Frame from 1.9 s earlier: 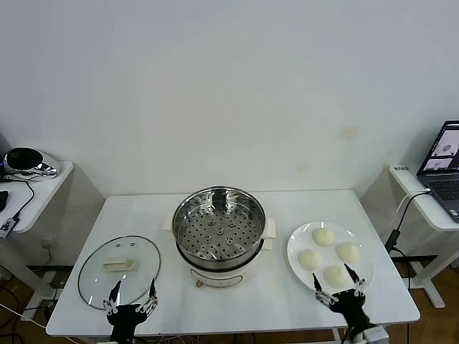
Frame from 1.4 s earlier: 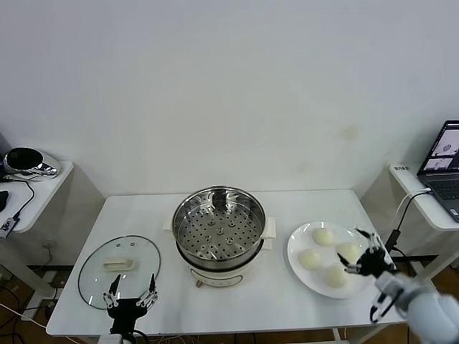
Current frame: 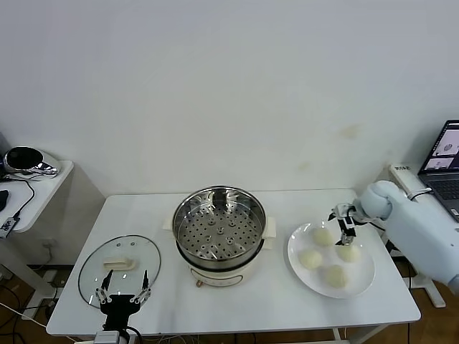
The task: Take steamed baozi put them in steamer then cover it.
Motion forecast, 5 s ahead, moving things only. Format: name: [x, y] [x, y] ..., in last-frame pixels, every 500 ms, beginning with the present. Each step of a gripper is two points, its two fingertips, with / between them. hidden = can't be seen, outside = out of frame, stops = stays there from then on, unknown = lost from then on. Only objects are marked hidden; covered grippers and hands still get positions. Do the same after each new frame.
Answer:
white baozi: [323, 236] [323, 236] [323, 236] [320, 229] [301, 195] [254, 181] [219, 196] [219, 206] stops
left gripper: [113, 269]/[146, 269] [113, 269]/[147, 269] [113, 269]/[147, 269] [113, 269]/[147, 269] [114, 269]/[148, 270] [109, 268]/[144, 268] [104, 266]/[139, 266] [103, 265]/[138, 264] [105, 263]/[139, 263] [107, 259]/[142, 260] [103, 259]/[138, 259]
right gripper: [335, 244]/[328, 219] [333, 244]/[326, 222] [330, 243]/[324, 225] [325, 235]/[319, 220] [306, 202]/[301, 185] [262, 186]/[252, 171] [233, 193]/[214, 186] [232, 204]/[210, 198] [244, 200]/[214, 188] [291, 214]/[270, 190] [320, 245]/[306, 217]

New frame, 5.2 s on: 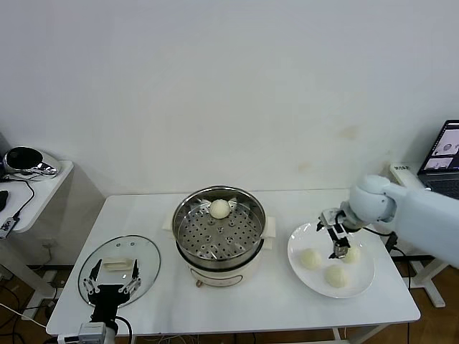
white baozi: [310, 259] [310, 259] [309, 258] [313, 243] [289, 228] [246, 220] [204, 212] [197, 222] [195, 227] stops
right gripper: [328, 258]/[317, 230] [322, 267]/[312, 242] [315, 269]/[308, 247] [316, 253]/[310, 234] [293, 238]/[287, 220] [250, 230]/[243, 212] [207, 221]/[199, 204] [212, 226]/[205, 206] [231, 220]/[224, 197] [297, 231]/[285, 203] [341, 265]/[326, 236]

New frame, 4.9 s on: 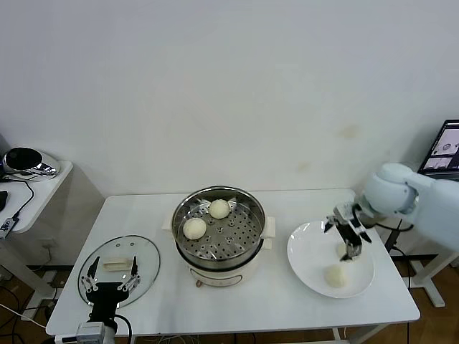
white baozi: [336, 276] [336, 276] [336, 276] [336, 259] [335, 243] [281, 188] [224, 214] [222, 237] [221, 244] stops
left gripper: [99, 256]/[135, 256] [95, 259]/[132, 258] [94, 258]/[131, 257] [95, 257]/[131, 256] [95, 256]/[132, 255] [92, 254]/[129, 254] [87, 254]/[125, 253] [86, 257]/[123, 254] [86, 255]/[123, 253] [89, 251]/[126, 249] [92, 251]/[128, 250]
right gripper: [340, 260]/[324, 231] [347, 283]/[332, 255] [345, 287]/[331, 261] [342, 271]/[330, 247] [339, 254]/[329, 232] [285, 199]/[275, 178] [237, 216]/[213, 204] [235, 239]/[210, 229] [237, 236]/[207, 224] [257, 224]/[230, 204] [316, 233]/[298, 209]

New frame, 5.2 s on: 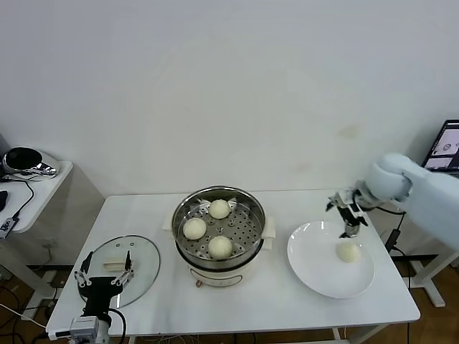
white baozi: [349, 252] [349, 252] [349, 251] [348, 248] [342, 234] [299, 207] [264, 195] [255, 208] [247, 221] [244, 226] [244, 226]
right gripper: [339, 237]/[326, 211] [355, 255]/[344, 229] [354, 264]/[344, 240] [350, 259]/[343, 238] [344, 243]/[338, 225] [300, 218]/[296, 198] [265, 205]/[261, 185] [257, 218]/[251, 196] [250, 230]/[242, 208] [241, 216]/[233, 194] [243, 192]/[250, 170]

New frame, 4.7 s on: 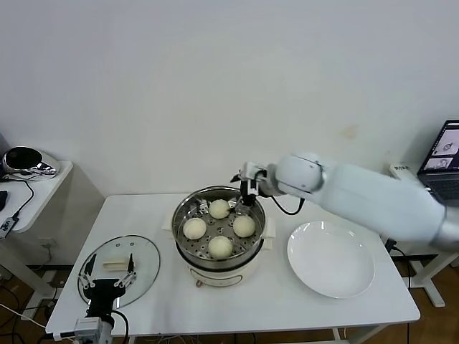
glass lid with cream handle: [119, 272] [119, 272] [119, 272] [119, 272] [119, 272] [119, 272] [118, 272] [110, 262] [98, 245] [112, 230] [163, 217]
left gripper: [96, 253]/[132, 253] [93, 255]/[129, 256] [92, 251]/[118, 262] [97, 251]/[108, 268] [104, 247]/[108, 266] [111, 239]/[113, 263] [114, 240]/[115, 257] [106, 233]/[107, 242] [91, 216]/[93, 224] [104, 201]/[105, 208] [157, 188]/[158, 195]
right gripper: [237, 204]/[230, 181] [246, 183]/[264, 163] [314, 201]/[344, 192] [369, 231]/[405, 229] [389, 248]/[428, 250] [392, 256]/[431, 259] [390, 258]/[430, 262] [385, 256]/[424, 259] [377, 254]/[415, 255] [367, 253]/[404, 253] [353, 254]/[388, 254]

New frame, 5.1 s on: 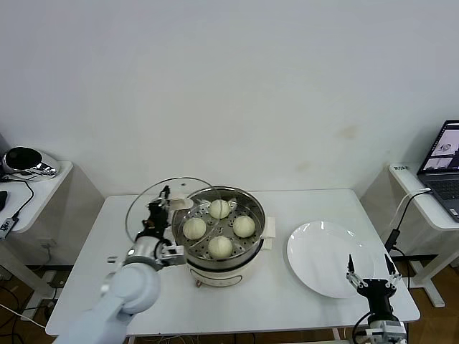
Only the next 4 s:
glass lid with cream handle: [174, 214] [201, 218] [217, 221] stops
left gripper: [167, 186]/[169, 193] [196, 189]/[197, 196] [213, 191]/[214, 198] [215, 192]/[215, 199] [215, 193]/[216, 200] [213, 192]/[216, 205] [201, 195]/[211, 216] [138, 239]/[171, 252] [110, 279]/[144, 277]
right gripper: [350, 254]/[385, 254] [347, 254]/[382, 254] [346, 255]/[381, 254] [346, 256]/[380, 254] [345, 256]/[378, 254] [342, 256]/[376, 255] [339, 259]/[373, 257] [316, 262]/[349, 257] [299, 273]/[330, 267]

